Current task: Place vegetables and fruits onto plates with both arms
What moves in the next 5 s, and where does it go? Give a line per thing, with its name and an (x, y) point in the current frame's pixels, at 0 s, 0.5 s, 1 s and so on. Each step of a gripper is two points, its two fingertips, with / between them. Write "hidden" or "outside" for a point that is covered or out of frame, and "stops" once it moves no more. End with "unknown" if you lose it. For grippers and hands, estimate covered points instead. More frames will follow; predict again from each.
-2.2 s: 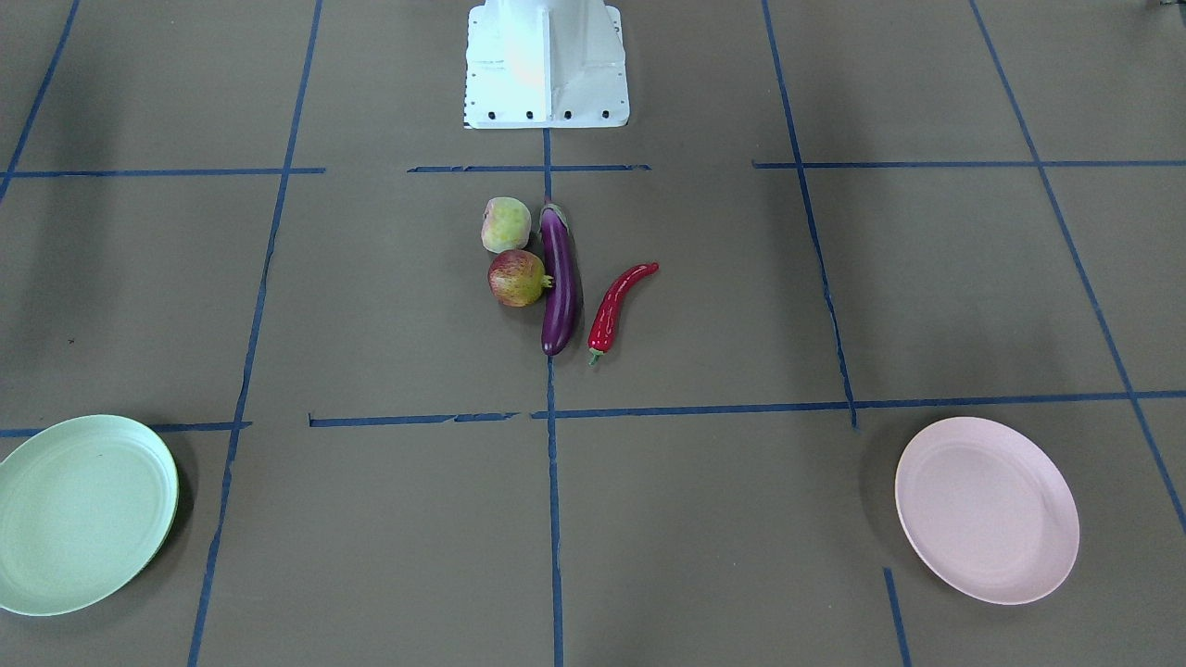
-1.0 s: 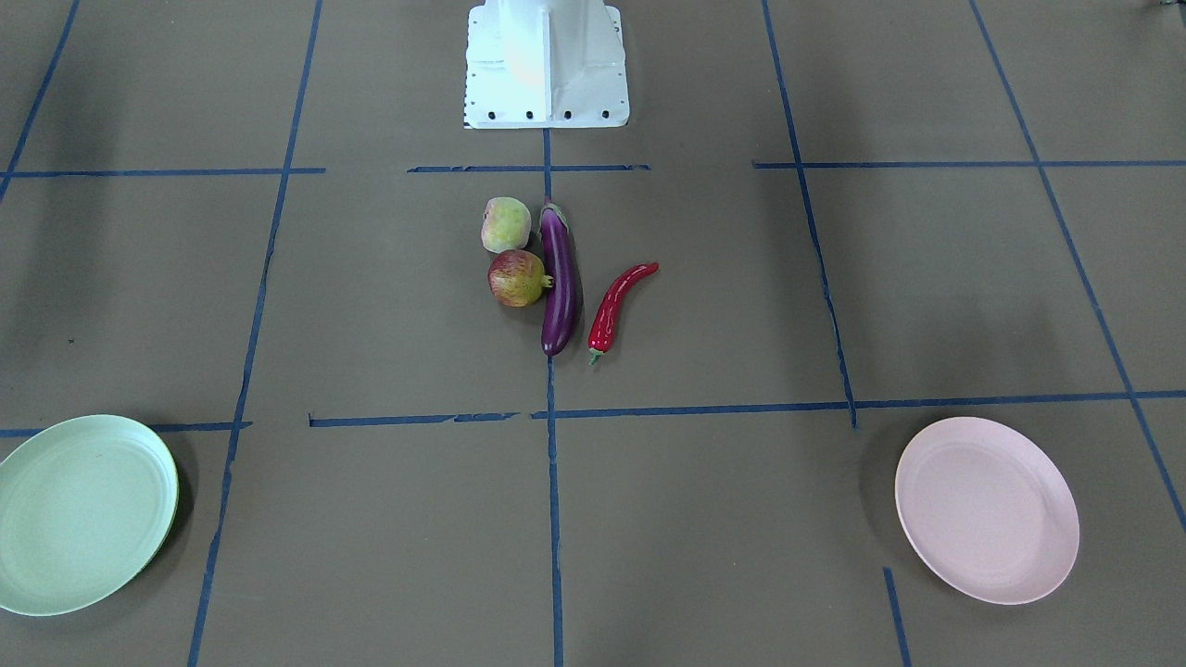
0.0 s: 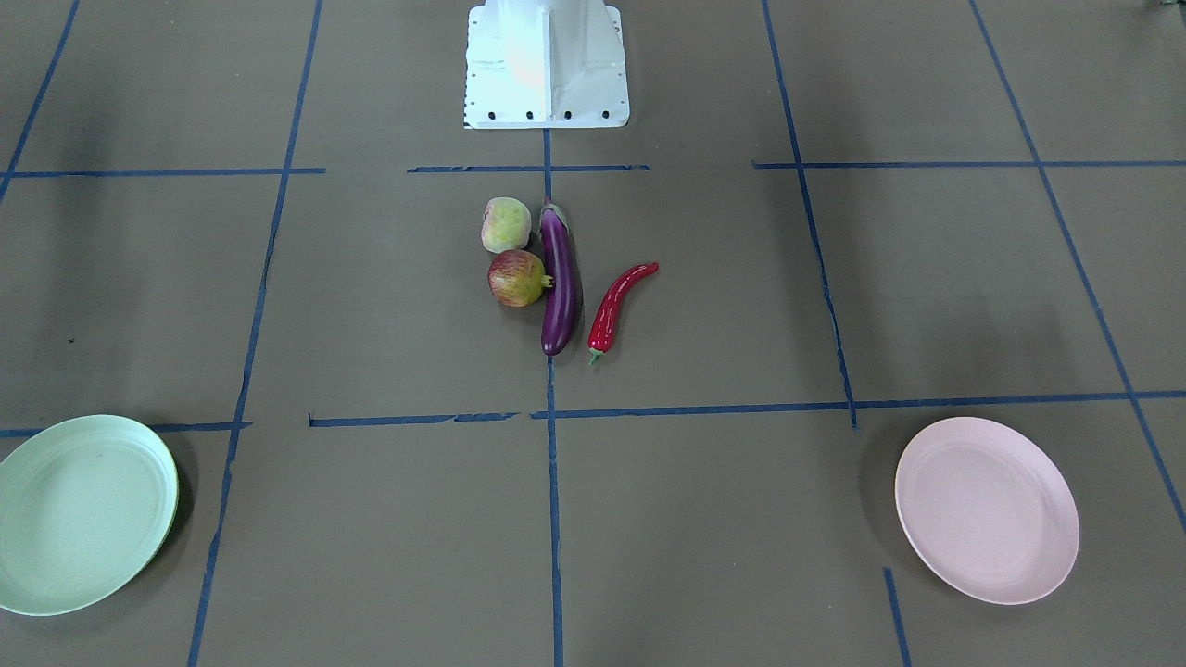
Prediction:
pale green peach: (506, 224) (506, 224) (506, 224) (506, 224) (506, 224) (506, 224) (463, 239) (357, 275) (252, 311) (160, 356) (107, 407)
robot's left gripper: outside outside/(1184, 141) outside/(1181, 142) outside/(1178, 145) outside/(1169, 145) outside/(1163, 146) outside/(1163, 146) outside/(1163, 146) outside/(1164, 152) (1154, 217)/(1097, 199) (1010, 270)/(950, 256)
robot's right gripper: outside (171, 238)/(105, 250) (395, 234)/(332, 236) (518, 222)/(457, 215) (524, 221)/(465, 206) (529, 230)/(471, 213) (533, 234)/(477, 217) (465, 246)/(421, 235) (324, 276)/(274, 268) (163, 386)/(100, 382) (79, 478)/(14, 475)

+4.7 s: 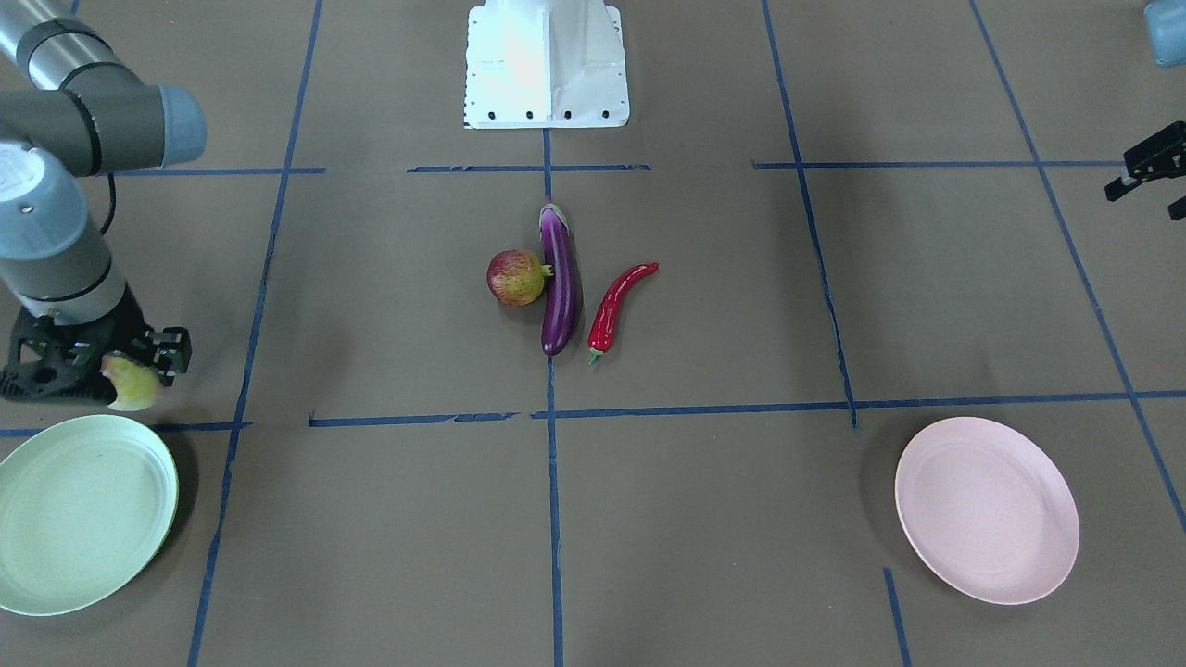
pale green peach: (128, 380) (93, 426) (58, 472) (36, 503) stops
purple eggplant: (558, 278) (558, 278) (558, 278) (558, 278) (558, 278) (558, 278) (588, 292) (617, 307) (744, 365) (876, 425) (1008, 485)
robot's left gripper: (1107, 237)/(1051, 222) (912, 285)/(850, 270) (710, 256)/(646, 246) (617, 238)/(555, 234) (594, 242)/(534, 240) (586, 233)/(530, 231) (569, 233)/(541, 232) (608, 254)/(588, 255) (709, 290)/(689, 293) (851, 360)/(830, 365) (971, 406)/(950, 411)
robot's right gripper: (122, 433)/(58, 430) (68, 493)/(3, 489) (86, 499)/outside (121, 478)/(36, 482) (128, 473)/(43, 477) (128, 471)/(44, 476) (129, 470)/(44, 475) (152, 462)/(71, 464) (297, 386)/(231, 379) (425, 298)/(367, 289) (480, 264)/(421, 255)

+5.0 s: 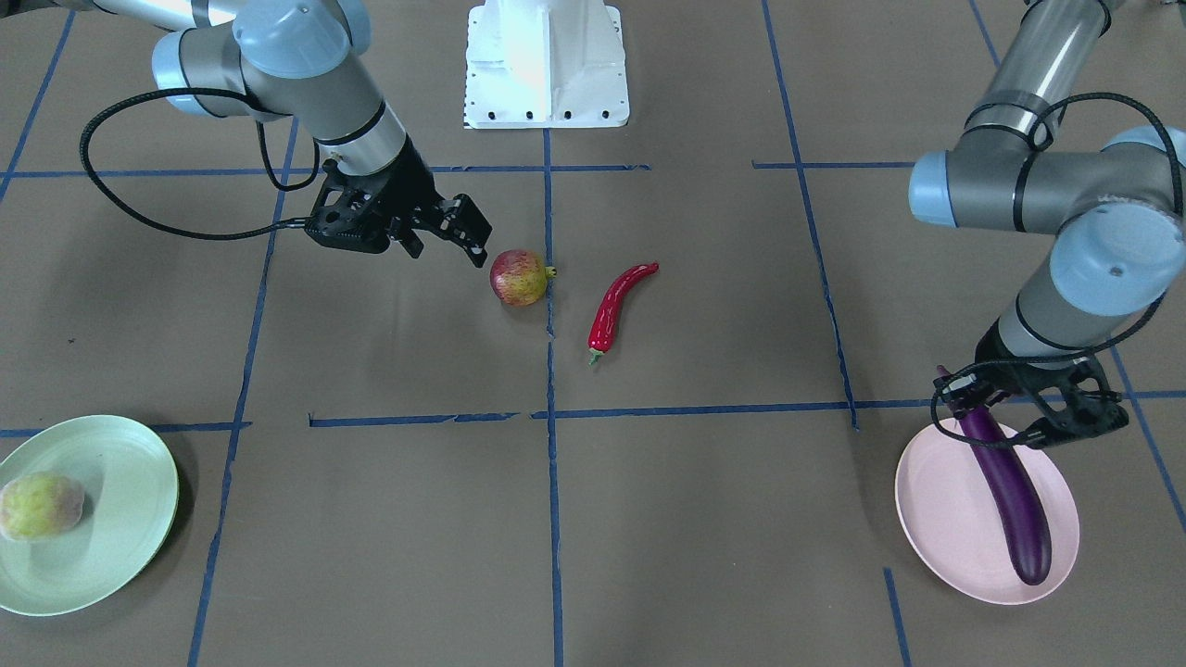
red pomegranate: (521, 278) (521, 278) (521, 278) (521, 278) (519, 280) (516, 282) (451, 315) (296, 393) (182, 455) (143, 490) (103, 524)
robot's left gripper: (971, 406)/(950, 411) (1009, 429)/(972, 437) (1021, 436)/(957, 453) (1020, 436)/(956, 454) (1020, 437)/(956, 455) (1010, 437)/(946, 457) (886, 401)/(827, 422) (761, 333)/(702, 347) (738, 317)/(680, 328) (702, 296)/(644, 304) (660, 288)/(599, 273)
robot's right gripper: (480, 264)/(421, 255) (513, 255)/(454, 245) (531, 257)/(471, 246) (538, 262)/(478, 252) (548, 277)/(489, 269) (550, 282)/(495, 275) (510, 300)/(458, 292) (349, 385)/(286, 375) (151, 495)/(81, 476) (127, 517)/(49, 495) (132, 512)/(52, 492)

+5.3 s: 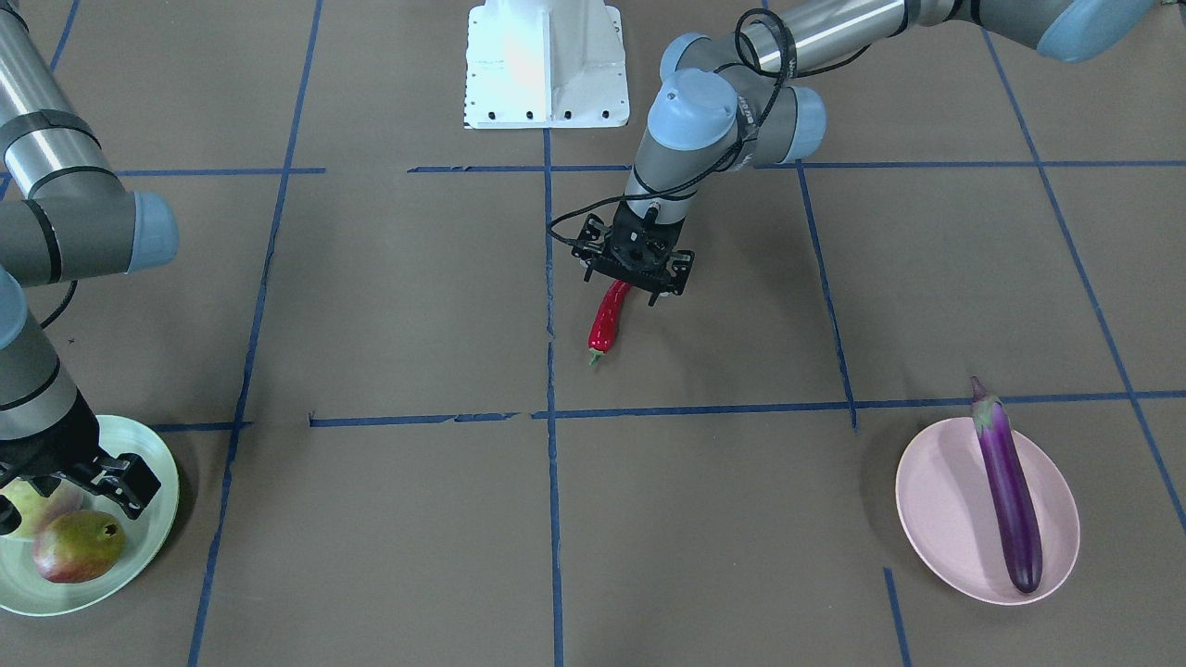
red pomegranate: (80, 545) (93, 543) (107, 541) stops
red chili pepper: (613, 308) (615, 313) (617, 318) (737, 370) (864, 425) (991, 480) (964, 492) (951, 498) stops
robot's left gripper: (645, 303)/(586, 281) (620, 325)/(575, 309) (614, 338)/(596, 332) (721, 410)/(700, 409) (920, 475)/(900, 482) (1001, 497)/(981, 506) (1037, 495)/(967, 515) (1068, 399)/(997, 402) outside/(1145, 285) outside outside
robot's right gripper: (136, 510)/(56, 490) (176, 455)/(98, 442) (159, 335)/(88, 331) (122, 282)/(54, 279) (111, 270)/(43, 267) (108, 271)/(40, 267) (95, 270)/(28, 266) outside outside outside outside

